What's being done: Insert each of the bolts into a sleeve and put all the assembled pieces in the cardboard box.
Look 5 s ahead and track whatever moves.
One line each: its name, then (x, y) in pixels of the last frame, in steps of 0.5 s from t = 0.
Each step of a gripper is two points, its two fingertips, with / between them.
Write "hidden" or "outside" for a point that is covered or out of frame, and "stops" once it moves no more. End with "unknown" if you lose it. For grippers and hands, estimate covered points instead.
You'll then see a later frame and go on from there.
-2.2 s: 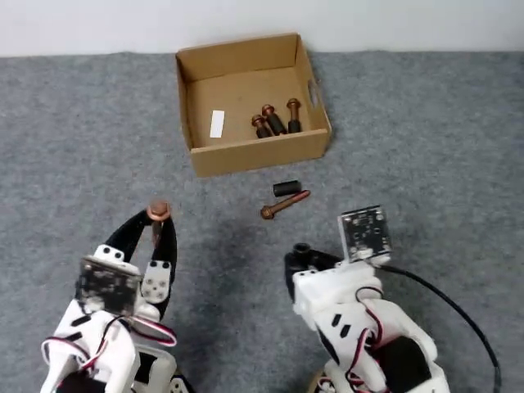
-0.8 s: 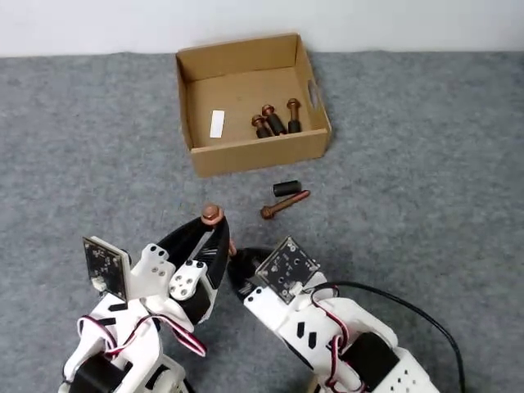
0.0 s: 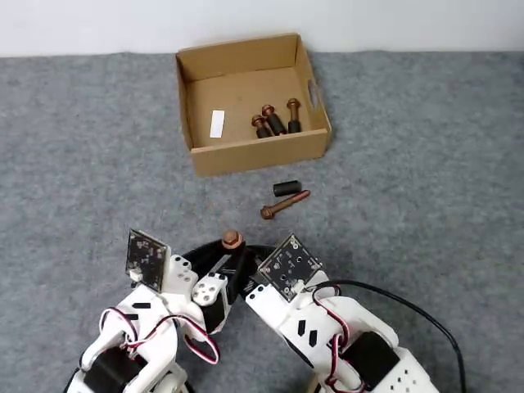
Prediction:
copper bolt: (238, 254) (245, 255) (259, 255) (281, 188) (304, 120) hidden hidden hidden (268, 131) stops
black sleeve: (242, 259) (246, 258) (258, 256) (280, 189) (302, 121) hidden hidden hidden hidden (269, 137) hidden
copper bolt in black sleeve: (264, 133) (264, 133) (264, 133) (264, 133) (264, 133) (258, 134) (253, 136) (248, 137) (249, 136) (249, 136) hidden
left gripper: (224, 242)/(242, 246) (222, 240)/(246, 247) (213, 233)/(248, 248) (182, 236)/(203, 245) (151, 239)/(159, 242) (151, 240)/(159, 243) (151, 240)/(159, 244) (151, 241)/(159, 244) (151, 241)/(159, 244) (149, 241)/(157, 244) (146, 241)/(154, 244)
right gripper: (233, 262)/(249, 248) (237, 261)/(254, 246) (247, 257)/(266, 240) (267, 189)/(289, 179) (287, 120)/(312, 118) (279, 125)/(302, 122) (270, 130)/(291, 126) (266, 135)/(286, 130) (277, 151)/(297, 143) (281, 181)/(295, 164) (281, 200)/(289, 177)

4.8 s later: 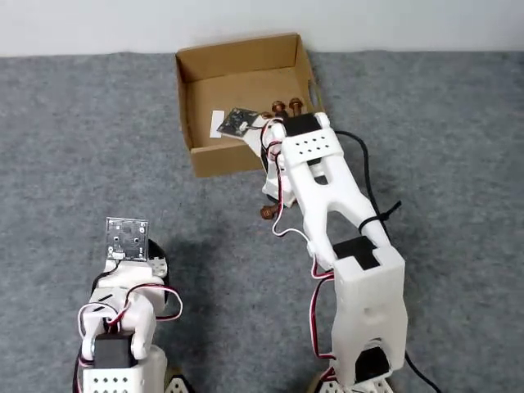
left gripper: (146, 241)/(154, 244) (146, 241)/(154, 244) (146, 241)/(154, 244) (146, 241)/(154, 244) (149, 243)/(157, 246) (152, 244)/(160, 248) (151, 242)/(159, 245) (182, 228)/(192, 233) (214, 202)/(227, 214) (240, 200)/(252, 212) (265, 197)/(278, 210)
right gripper: (281, 201)/(289, 176) (282, 199)/(289, 178) (283, 198)/(288, 179) (284, 196)/(288, 181) (311, 177)/(320, 166) (337, 157)/(352, 150) (382, 233)/(399, 236) (395, 264)/(413, 261) stops

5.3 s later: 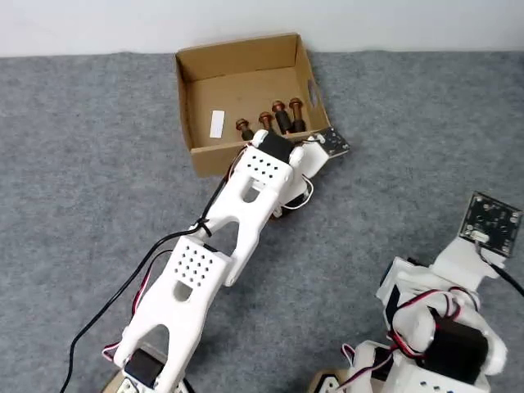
copper bolt: (289, 204) (274, 230) (251, 246) (221, 255) (156, 223) (171, 254) (172, 257) (172, 259) (172, 259) (173, 260) (175, 262)
left gripper: (281, 196)/(293, 209) (270, 221)/(281, 232) (247, 238)/(259, 245) (215, 250)/(228, 251) (148, 225)/(159, 216) (154, 255)/(178, 233) (153, 242)/(177, 238) (152, 231)/(172, 246) (152, 233)/(156, 259) (163, 241)/(161, 266) (177, 251)/(172, 271)

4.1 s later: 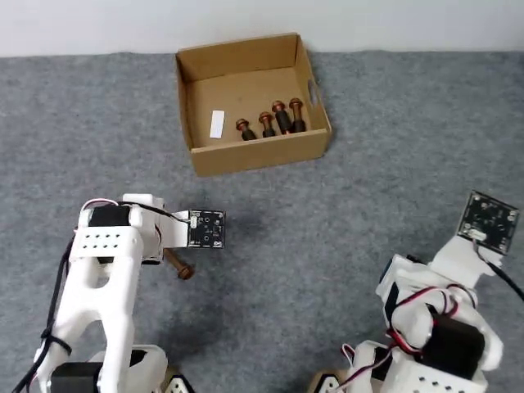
copper bolt: (172, 259) (174, 261) (175, 263) (178, 270) (177, 272) (173, 251) (173, 261) (193, 234) (203, 228) (212, 222) (220, 218)
black sleeve: hidden hidden hidden hidden hidden hidden (405, 267) (382, 266) (334, 261) (285, 256) (246, 252)
left gripper: (152, 233)/(153, 262) (166, 243)/(163, 267) (180, 253)/(174, 272) (189, 265)/(183, 280) (193, 266)/(189, 280) (192, 243)/(192, 255) (179, 244)/(190, 251) (193, 222)/(210, 228) (195, 215)/(213, 220) (196, 209)/(215, 213) (198, 205)/(218, 208)
right gripper: (397, 263)/(414, 260) (397, 263)/(414, 260) (397, 263)/(414, 260) (397, 263)/(414, 260) (397, 263)/(414, 260) (397, 263)/(414, 260) (391, 265)/(413, 269) (368, 264)/(392, 269) (320, 261)/(343, 259) (273, 258)/(293, 249) (234, 256)/(254, 241)

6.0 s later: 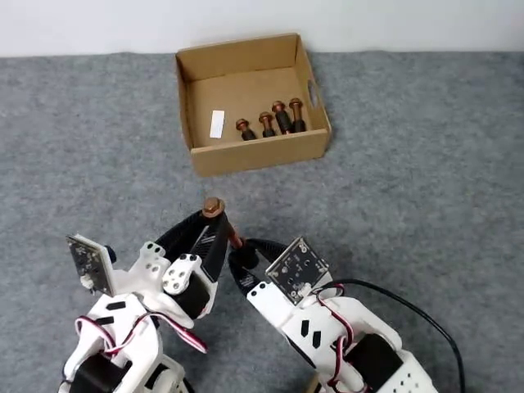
copper bolt: (226, 226) (242, 251) (245, 255) (259, 252) (315, 221) (314, 131) (286, 93) (263, 115) (259, 131) (255, 133) (255, 134)
black sleeve: (246, 255) (245, 255) (244, 255) (257, 251) (314, 222) (314, 133) (286, 93) hidden hidden hidden (257, 140)
copper bolt in black sleeve: (249, 136) (249, 136) (249, 136) (249, 136) (249, 136) (249, 136) (249, 136) (249, 136) (238, 139) (232, 140) (232, 140)
left gripper: (204, 212)/(224, 215) (223, 239)/(242, 243) (227, 242)/(264, 252) (207, 233)/(237, 246) (139, 220)/(151, 223) (127, 231)/(135, 234) (130, 245)/(138, 248) (131, 248)/(139, 251) stops
right gripper: (232, 258)/(251, 242) (232, 258)/(251, 242) (232, 258)/(251, 242) (245, 251)/(264, 236) (301, 218)/(325, 217) (299, 130)/(325, 130) (273, 91)/(296, 90) (255, 120)/(273, 113) (249, 137)/(269, 129) (253, 135)/(275, 128) (278, 145)/(299, 142)

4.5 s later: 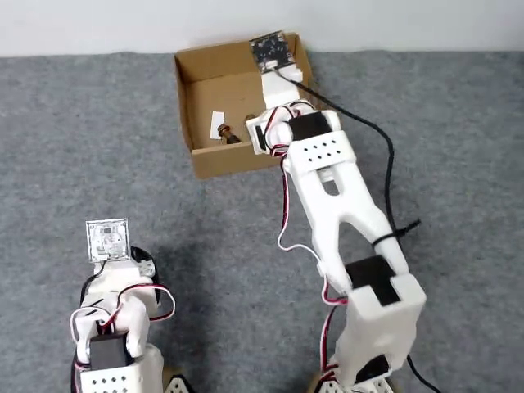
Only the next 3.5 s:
left gripper: (131, 248)/(139, 251) (132, 251)/(140, 253) (136, 269)/(145, 270) stops
right gripper: (253, 135)/(275, 128) (278, 145)/(299, 142) (337, 177)/(355, 178) (363, 242)/(377, 243) (359, 250)/(369, 248) (346, 260)/(355, 258) (338, 282)/(347, 280) (337, 288)/(346, 286)

